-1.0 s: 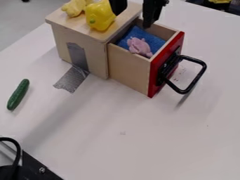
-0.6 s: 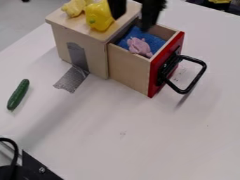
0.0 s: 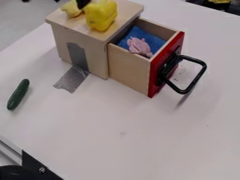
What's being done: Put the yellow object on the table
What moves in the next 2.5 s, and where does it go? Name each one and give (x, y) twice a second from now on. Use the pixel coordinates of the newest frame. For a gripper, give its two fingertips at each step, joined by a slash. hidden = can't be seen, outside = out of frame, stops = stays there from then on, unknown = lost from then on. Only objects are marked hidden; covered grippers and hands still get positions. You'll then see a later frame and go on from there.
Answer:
yellow plush toy: (76, 7) (76, 7) (76, 7) (73, 8) (74, 35) (102, 103)
black robot gripper: (56, 1)/(80, 9) outside (64, 7)/(83, 14) (66, 9)/(76, 15) (69, 36)/(74, 41) (97, 104)/(103, 109)

